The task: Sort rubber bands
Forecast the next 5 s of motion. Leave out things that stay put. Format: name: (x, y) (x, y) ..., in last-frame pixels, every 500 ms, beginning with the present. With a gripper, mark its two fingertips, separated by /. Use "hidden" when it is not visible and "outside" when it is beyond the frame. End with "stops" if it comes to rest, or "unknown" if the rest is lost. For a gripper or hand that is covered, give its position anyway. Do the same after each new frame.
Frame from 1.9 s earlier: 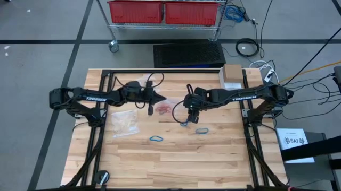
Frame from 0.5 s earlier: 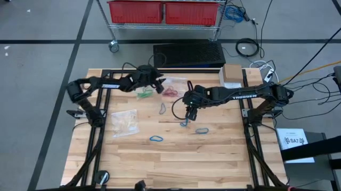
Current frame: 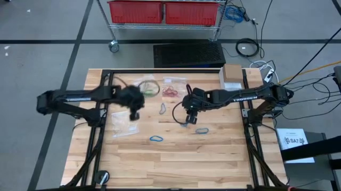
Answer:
clear zip bag: (125, 123) (125, 123) (127, 124) (144, 117) (143, 115) (143, 115) (146, 114) (153, 113) (160, 111) (162, 109) (165, 109)
robot's left gripper: (143, 106)/(144, 107) (129, 118)/(129, 118) (140, 121)/(140, 121) (155, 104)/(155, 104) (136, 125)/(136, 125) (136, 125)/(136, 129) (139, 126)/(139, 126) (143, 121)/(143, 121) (153, 115)/(153, 115) (154, 114)/(154, 114) (158, 106)/(158, 108)
robot's right gripper: (186, 110)/(187, 105) (184, 113)/(184, 110) (184, 113)/(185, 110) (184, 113)/(185, 110) (183, 113)/(184, 110) (183, 113)/(184, 110) (183, 113)/(184, 110) (181, 119)/(181, 116) (161, 123)/(161, 116) (161, 113)/(161, 110) (166, 112)/(166, 112)

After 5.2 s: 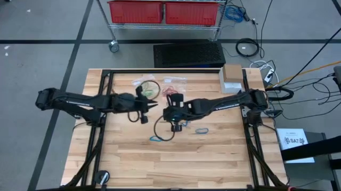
robot's right gripper: (168, 112)/(168, 112) (169, 107)/(169, 107) (165, 108)/(165, 108) (165, 107)/(165, 107) (158, 109)/(158, 103) (155, 107)/(155, 102) (157, 104)/(157, 104) (168, 106)/(168, 105) (180, 107)/(180, 107) (184, 108)/(185, 106) (168, 106)/(168, 105)

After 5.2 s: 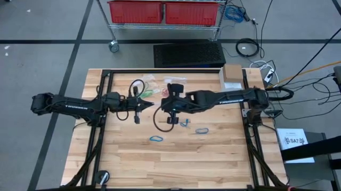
robot's right gripper: (165, 102)/(165, 102) (165, 103)/(165, 103) (165, 105)/(165, 105) (164, 102)/(164, 102) (165, 106)/(165, 106) (166, 110)/(166, 110) (163, 114)/(163, 114) (160, 107)/(160, 106) (157, 111)/(158, 108) (156, 109)/(156, 108) (157, 114)/(159, 107)

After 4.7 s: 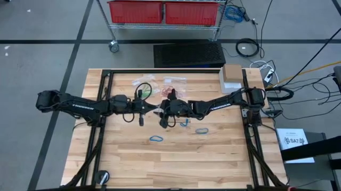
clear zip bag: (167, 110) (169, 109) (169, 109) (169, 109) (169, 109) (169, 108) (169, 106) (169, 104) (168, 103) (168, 103) (169, 106)
robot's right gripper: (154, 111)/(155, 107) (160, 112)/(162, 105) (183, 110)/(185, 103) (186, 123)/(190, 118) (186, 120)/(188, 118) (182, 120)/(182, 120) (173, 103)/(173, 103) (170, 95)/(170, 95) (170, 91)/(170, 91) (169, 92)/(169, 92) (165, 96)/(165, 96)

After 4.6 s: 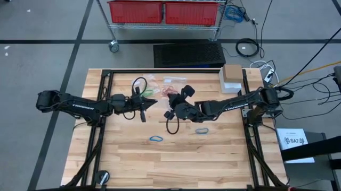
clear zip bag: (168, 103) (169, 107) (169, 111) (170, 114) (170, 115) (170, 114) (170, 113) (172, 116) (172, 116) (170, 115) (168, 113)
robot's left gripper: (157, 100)/(157, 101) (157, 101)/(157, 101) (158, 109)/(158, 109) stops
robot's right gripper: (168, 94)/(168, 94) (164, 96)/(164, 96) (158, 110)/(158, 110) (163, 116)/(163, 116) (164, 116)/(164, 116) (165, 113)/(165, 112) (166, 115)/(166, 108) (184, 107)/(185, 100) (196, 127)/(198, 120) (181, 115)/(183, 110) (177, 113)/(177, 113)

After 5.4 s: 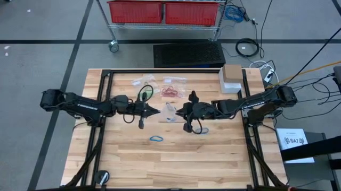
clear zip bag: (169, 113) (169, 112) (163, 108) (162, 109) (161, 109) (161, 108) (160, 109) (160, 110) (160, 110) (161, 108) (162, 107)
grey-blue rubber band: (171, 107) (171, 107) (171, 107) (171, 107) (171, 107) (178, 103) (176, 102) (166, 106) (161, 108) stops
twisted blue rubber band: (172, 119) (169, 117) (162, 112) (160, 112) (160, 112) (158, 112) (157, 112) (157, 114) (158, 113) (159, 111) (159, 110)
robot's left gripper: (160, 111)/(160, 111) (158, 109)/(158, 110) (151, 105)/(151, 105) stops
robot's right gripper: (176, 113)/(176, 113) (178, 112)/(179, 109) (185, 111)/(187, 104) (174, 109)/(177, 104) (172, 111)/(173, 108) (180, 108)/(180, 108) (176, 106)/(176, 106) (164, 109)/(164, 109) (164, 111)/(164, 109) (169, 113)/(169, 106) (198, 129)/(198, 123)

